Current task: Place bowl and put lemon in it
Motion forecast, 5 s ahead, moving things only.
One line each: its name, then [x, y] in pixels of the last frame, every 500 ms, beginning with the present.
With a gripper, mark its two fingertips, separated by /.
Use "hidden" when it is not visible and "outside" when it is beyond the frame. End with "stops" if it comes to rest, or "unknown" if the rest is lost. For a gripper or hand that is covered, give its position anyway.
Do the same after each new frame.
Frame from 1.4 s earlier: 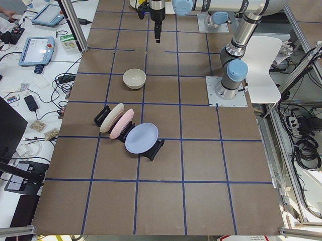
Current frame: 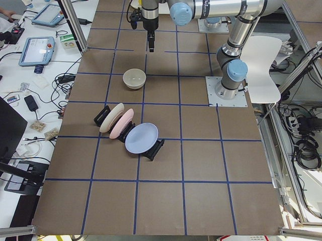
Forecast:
cream bowl: [134, 79] [134, 79] [134, 79] [134, 79] [134, 79] [132, 78] [132, 73] [136, 58] [140, 42] [144, 43] [146, 45]
yellow lemon: [143, 2] hidden hidden hidden [143, 2] hidden hidden hidden hidden hidden [148, 8]
left gripper: [151, 52]/[151, 49] [137, 64]/[137, 61] [134, 70]/[135, 66] [132, 81]/[133, 76] [130, 91]/[131, 86] [129, 89]/[129, 86] [129, 83]/[130, 81] [135, 67]/[135, 65] [141, 52]/[141, 50] [145, 52]/[145, 50] [146, 54]/[146, 51]
right gripper: outside outside outside outside [145, 4]/[145, 0] outside outside outside outside outside [149, 12]/[150, 7]

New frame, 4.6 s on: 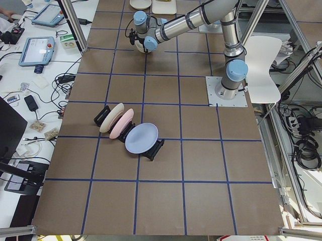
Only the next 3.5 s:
yellow lemon: hidden [148, 8] [147, 22] [146, 38] [146, 45] stops
left gripper: [146, 53]/[146, 51] [145, 55]/[145, 51] [142, 52]/[142, 48] [138, 49]/[138, 45] [142, 43]/[142, 40] [148, 41]/[148, 38] stops
right gripper: outside [149, 12]/[150, 7] [149, 27]/[149, 21] [148, 42]/[149, 36] [148, 49]/[149, 43] outside outside outside

